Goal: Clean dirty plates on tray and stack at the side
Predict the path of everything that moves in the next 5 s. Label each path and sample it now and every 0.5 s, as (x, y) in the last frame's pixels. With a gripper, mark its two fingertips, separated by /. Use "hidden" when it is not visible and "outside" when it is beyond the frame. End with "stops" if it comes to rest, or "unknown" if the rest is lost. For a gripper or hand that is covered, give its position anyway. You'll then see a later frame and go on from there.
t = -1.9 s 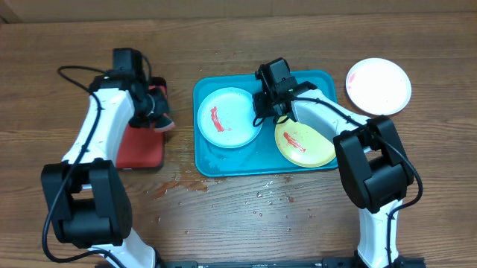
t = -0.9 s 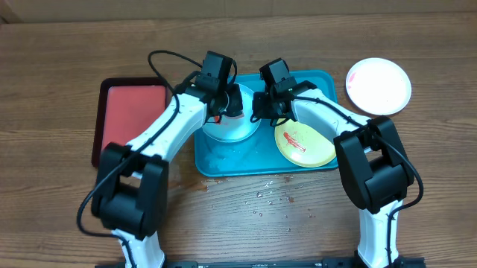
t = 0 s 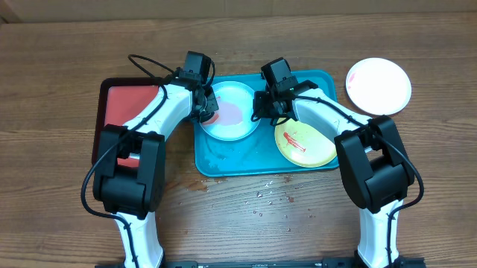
green and pink sponge: (209, 112) (224, 102) (231, 107) (209, 103) (174, 102) (142, 115) (137, 120) stops
light blue plate: (229, 111) (230, 108) (231, 108) (231, 108) (232, 108) (234, 93) (238, 86) (242, 88) (250, 96) (281, 83) (369, 55)
robot's left gripper: (199, 107)/(199, 107) (223, 95)/(223, 95) (227, 100)/(227, 100) (203, 97)/(204, 97) (163, 91)/(163, 91) (127, 111)/(127, 111) (128, 116)/(128, 116) stops
robot's right gripper: (258, 109)/(258, 109) (260, 107)/(260, 107) (261, 107)/(261, 107) (260, 107)/(260, 107) (261, 107)/(261, 107) (266, 82)/(266, 82) (257, 73)/(257, 73) (259, 66)/(259, 66) (279, 67)/(279, 67) (308, 69)/(308, 69) (405, 77)/(405, 77)

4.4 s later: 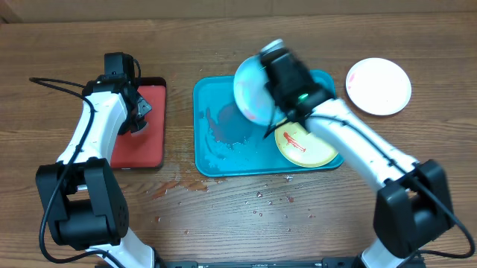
green and pink sponge: (138, 122) (138, 122) (138, 122) (138, 122) (138, 122) (138, 122) (138, 122) (138, 122) (138, 122) (146, 117) (179, 108)
light blue plate: (261, 90) (362, 54) (393, 60) (379, 85) stops
yellow plate: (309, 136) (309, 136) (309, 136) (309, 136) (309, 136) (309, 136) (309, 136) (304, 136) (291, 137) (281, 131) (254, 119)
robot's left gripper: (128, 117)/(128, 117) (128, 117)/(128, 117) (128, 117)/(128, 117) (128, 117)/(128, 117) (128, 117)/(128, 117) (128, 117)/(129, 117) (128, 116)/(128, 116) (128, 116)/(128, 116) (128, 116)/(128, 116) (140, 110)/(140, 110) (174, 102)/(174, 102)
robot's right gripper: (290, 74)/(290, 74) (392, 73)/(392, 73) (416, 82)/(416, 82) (398, 97)/(405, 104) (378, 91)/(392, 104) (314, 96)/(338, 92) (310, 119)/(327, 110) (310, 122)/(322, 116) (298, 128)/(314, 124) (305, 122)/(305, 122) (282, 110)/(282, 110)

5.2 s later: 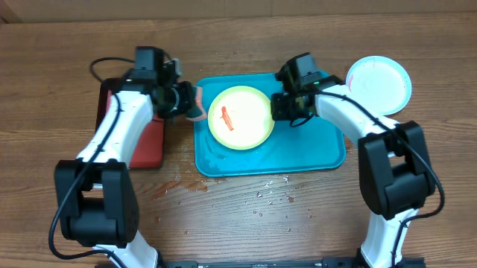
green and pink sponge: (195, 104) (222, 106) (228, 108) (229, 108) (231, 108) (241, 113) (247, 110) stops
yellow plate: (241, 118) (241, 114) (246, 113) (246, 113) (246, 113) (247, 110) stops
robot's left gripper: (194, 102)/(194, 102) (222, 102)/(222, 102) (226, 102)/(226, 102) (226, 100)/(226, 100) (229, 101)/(229, 101) (237, 108)/(237, 107) (248, 104)/(249, 103) (240, 103)/(240, 103) (224, 99)/(224, 99) (249, 90)/(250, 89) (238, 95)/(238, 95)
robot's right gripper: (269, 114)/(269, 114) (270, 117)/(270, 117) (267, 114)/(282, 116) (267, 112)/(279, 115) (272, 108)/(278, 109) stops

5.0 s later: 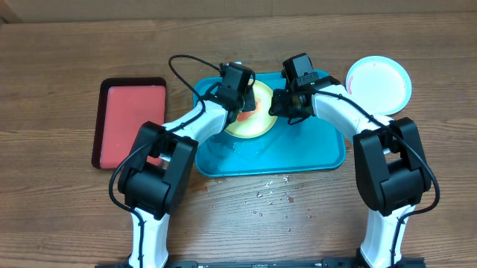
green and pink sponge: (246, 108) (228, 108) (187, 105) (144, 105) (145, 120) (143, 122) (140, 119) stops
yellow plate: (246, 109) (244, 109) (244, 111) (244, 112) (244, 113) (245, 112) (245, 109) (243, 107) (251, 96) (260, 96) (256, 108)
robot's left gripper: (238, 95)/(238, 95) (215, 93)/(216, 93) (185, 76)/(185, 76) (123, 98)/(123, 98) (138, 116)/(138, 116) (124, 123)/(150, 108) (105, 97)/(138, 77) stops
robot's right gripper: (275, 109)/(275, 109) (272, 110)/(272, 110) (273, 112)/(273, 112) (273, 113)/(273, 113) (272, 113)/(272, 113) (272, 113)/(272, 113) (276, 101)/(276, 101) (265, 99)/(265, 99) (263, 83)/(263, 83) (269, 79)/(269, 79) (276, 71)/(276, 71)

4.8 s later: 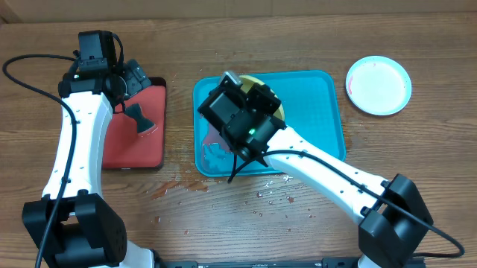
yellow plate: (256, 106) (256, 109) (350, 68) (394, 69) (378, 85) stops
robot's right gripper: (266, 90)/(267, 90) (272, 90)/(272, 90) (381, 72)/(381, 72) (417, 88)/(418, 88) (396, 96)/(404, 103) (365, 89)/(392, 107) (339, 119)/(369, 128) (335, 135)/(366, 142) (341, 152)/(376, 151) (341, 158)/(376, 156) (341, 158)/(376, 157)

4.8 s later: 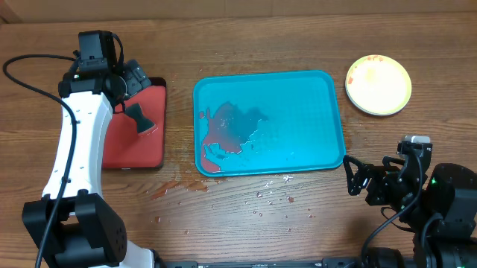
robot's left gripper: (105, 97)/(138, 77) (105, 97)/(138, 77) (105, 97)/(138, 77) (105, 97)/(138, 77) (105, 97)/(138, 77) (105, 97)/(138, 77) (105, 97)/(138, 77) (105, 97)/(138, 77) (105, 102)/(138, 82) (113, 95)/(152, 83) (112, 132)/(153, 123)
robot's right gripper: (341, 158)/(376, 156) (333, 157)/(368, 152) (323, 160)/(357, 146) (323, 164)/(357, 149) (331, 156)/(368, 144) (341, 152)/(379, 149) stops

